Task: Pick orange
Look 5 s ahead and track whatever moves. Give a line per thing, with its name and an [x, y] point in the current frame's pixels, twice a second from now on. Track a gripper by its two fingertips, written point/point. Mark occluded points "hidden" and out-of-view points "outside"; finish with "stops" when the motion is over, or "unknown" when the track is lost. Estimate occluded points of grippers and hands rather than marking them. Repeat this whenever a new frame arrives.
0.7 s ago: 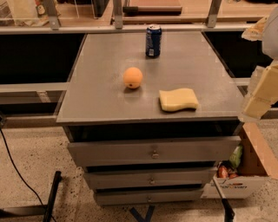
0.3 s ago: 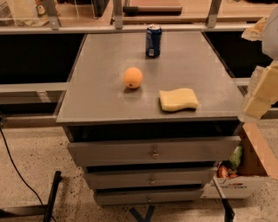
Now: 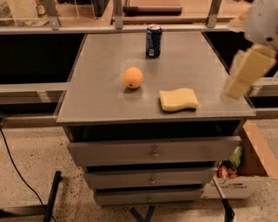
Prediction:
robot gripper: [228, 99]/[233, 73] [224, 90]/[229, 64] [213, 87]/[219, 62] [197, 86]/[203, 63] [180, 85]/[186, 64] [165, 84]/[171, 66] [155, 86]/[160, 69] [144, 88]/[149, 72] [134, 88]/[138, 73] [127, 86]/[131, 72] [126, 82]/[130, 70]

